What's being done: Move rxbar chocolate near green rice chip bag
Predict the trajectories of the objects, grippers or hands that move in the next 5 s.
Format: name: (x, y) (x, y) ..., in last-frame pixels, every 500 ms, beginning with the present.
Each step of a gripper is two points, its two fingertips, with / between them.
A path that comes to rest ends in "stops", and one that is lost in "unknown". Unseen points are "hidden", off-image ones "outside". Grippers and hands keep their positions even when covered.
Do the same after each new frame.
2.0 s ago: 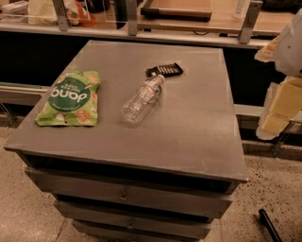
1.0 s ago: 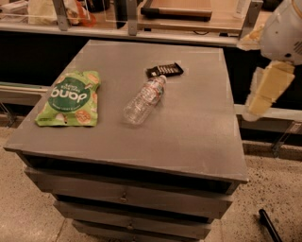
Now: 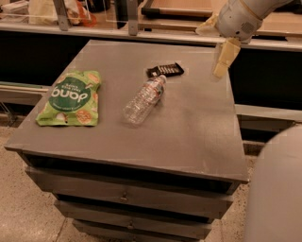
clear plastic water bottle: (145, 101) (144, 101) (143, 101) (143, 101) (144, 101) (143, 101) (142, 100) (147, 102) (152, 104) (160, 106) (166, 107)
robot gripper with yellow fingers: (216, 78)/(196, 31) (197, 71)/(185, 27) (183, 72)/(174, 31) (175, 77)/(167, 39) (173, 80)/(165, 45) (170, 80)/(164, 54) (166, 73)/(163, 68) (166, 71)/(164, 67) (168, 70)/(166, 67) (172, 70)/(170, 62) (176, 74)/(176, 51)

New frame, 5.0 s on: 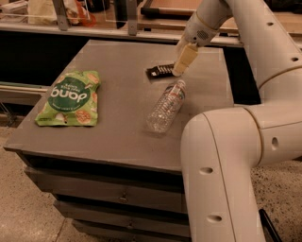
clear plastic water bottle: (166, 107) (163, 107) (159, 106) (156, 105) (153, 105) stops
robot gripper with yellow fingers: (176, 74)/(176, 51) (172, 74)/(174, 41) (169, 75)/(172, 39) (166, 77)/(170, 41) (166, 80)/(169, 45) (165, 82)/(168, 48) (164, 83)/(167, 50) (163, 76)/(163, 60) (162, 70)/(160, 66) stops

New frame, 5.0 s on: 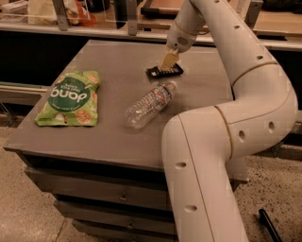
black rxbar chocolate bar: (165, 71) (165, 71) (165, 71) (165, 71) (165, 71) (165, 72) (165, 75) (162, 70) (155, 58) (144, 44) (130, 34)
robot gripper with yellow fingers: (162, 70)/(160, 66) (164, 74)/(163, 62) (164, 83)/(167, 49) (162, 83)/(165, 52) (161, 84)/(164, 54) (160, 84)/(162, 60) (159, 83)/(160, 65) (155, 75)/(154, 68) (148, 62)/(146, 52) (138, 48)/(135, 35) (123, 38)/(120, 25)

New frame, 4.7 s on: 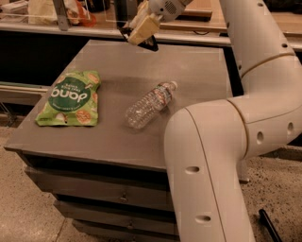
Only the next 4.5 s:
black rxbar chocolate bar: (139, 39) (126, 31) (117, 27) (111, 39) (110, 77) (108, 91) (106, 95) stops
robot gripper with yellow fingers: (131, 43)/(128, 30) (118, 36)/(116, 23) (108, 33)/(106, 20) (102, 45)/(100, 33) (101, 83)/(101, 72) (98, 97)/(98, 85) (97, 102)/(96, 90) (100, 102)/(102, 86) (109, 104)/(118, 72) (133, 81)/(145, 60)

